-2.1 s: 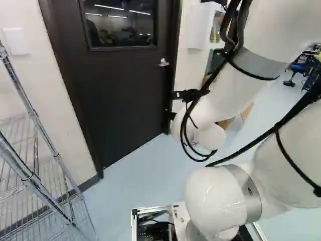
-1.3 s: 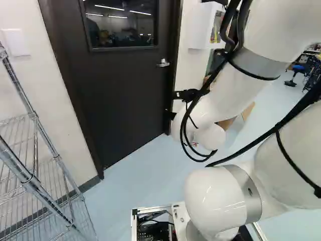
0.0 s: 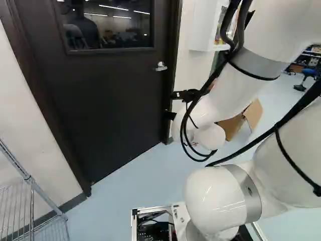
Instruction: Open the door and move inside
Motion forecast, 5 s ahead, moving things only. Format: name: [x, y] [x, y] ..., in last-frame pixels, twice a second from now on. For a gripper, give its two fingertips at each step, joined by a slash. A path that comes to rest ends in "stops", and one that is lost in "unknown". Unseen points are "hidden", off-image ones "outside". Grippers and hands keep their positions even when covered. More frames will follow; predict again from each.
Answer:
dark door with window: [102, 78] [107, 79] [111, 81] [110, 82] stops
robot's right gripper: [166, 109]/[188, 108] [166, 109]/[188, 108] [166, 109]/[188, 108] [166, 109]/[188, 108] [166, 109]/[188, 108] [166, 106]/[187, 105] [166, 98]/[187, 98] [166, 91]/[187, 90] [165, 83]/[186, 83] [162, 77]/[182, 75] [158, 71]/[178, 68]

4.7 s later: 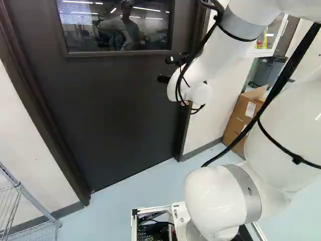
robot's right gripper: [160, 74]/[181, 72] [157, 70]/[177, 67] [156, 73]/[175, 70] [155, 78]/[174, 75] [155, 83]/[173, 80] [156, 89]/[174, 86] [156, 93]/[174, 90] [157, 94]/[175, 91] [158, 92]/[177, 89] [158, 87]/[177, 83] [159, 81]/[178, 78]

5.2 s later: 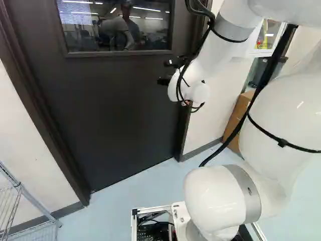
dark door with window: [109, 83] [109, 83] [109, 83] [109, 83] [108, 83] [108, 83] [107, 82] [106, 82] [104, 81] [102, 80] [100, 79]
robot's right gripper: [160, 77]/[179, 74] [160, 71]/[179, 68] [159, 73]/[177, 70] [159, 78]/[177, 75] [159, 83]/[176, 81] [158, 88]/[176, 86] [156, 89]/[173, 86] [152, 88]/[168, 83] [150, 86]/[165, 81] [148, 85]/[162, 79] [147, 83]/[160, 78]

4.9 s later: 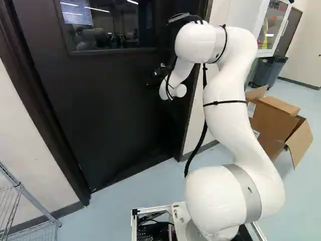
robot's right gripper: [147, 84]/[161, 78] [147, 83]/[160, 78] [148, 85]/[162, 79] [151, 86]/[166, 82] [154, 88]/[170, 85] [156, 90]/[174, 87] [159, 93]/[178, 91] [163, 96]/[183, 95] [167, 99]/[188, 99] stops

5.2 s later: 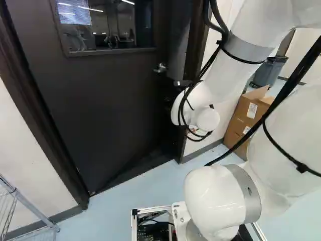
dark door with window: [98, 80] [95, 84] [87, 91] [89, 94] [98, 93] [103, 93] [103, 93] [103, 93] [102, 92] [99, 90] [95, 89]
robot's right gripper: [168, 100]/[189, 100] [168, 100]/[189, 100] [168, 100]/[189, 100] [168, 100]/[189, 100] [168, 100]/[189, 100] [168, 100]/[189, 100] [166, 99]/[187, 99] [161, 99]/[181, 98] [156, 98]/[176, 97] [149, 97]/[168, 96] [143, 97]/[163, 95]

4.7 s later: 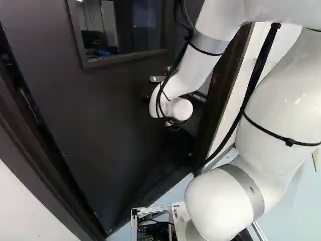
dark door with window: [97, 89] [94, 88] [90, 87] [86, 86] [83, 86] [79, 85] [76, 85] [74, 84] [71, 84] [69, 85] [66, 85]
robot's right gripper: [146, 97]/[166, 96] [141, 96]/[160, 95] [135, 95]/[155, 95] [130, 94]/[150, 95] [125, 94]/[145, 95] [118, 94]/[138, 95] [112, 95]/[132, 95] [107, 95]/[128, 95] [102, 96]/[123, 94] [97, 97]/[118, 94] [91, 99]/[112, 94]

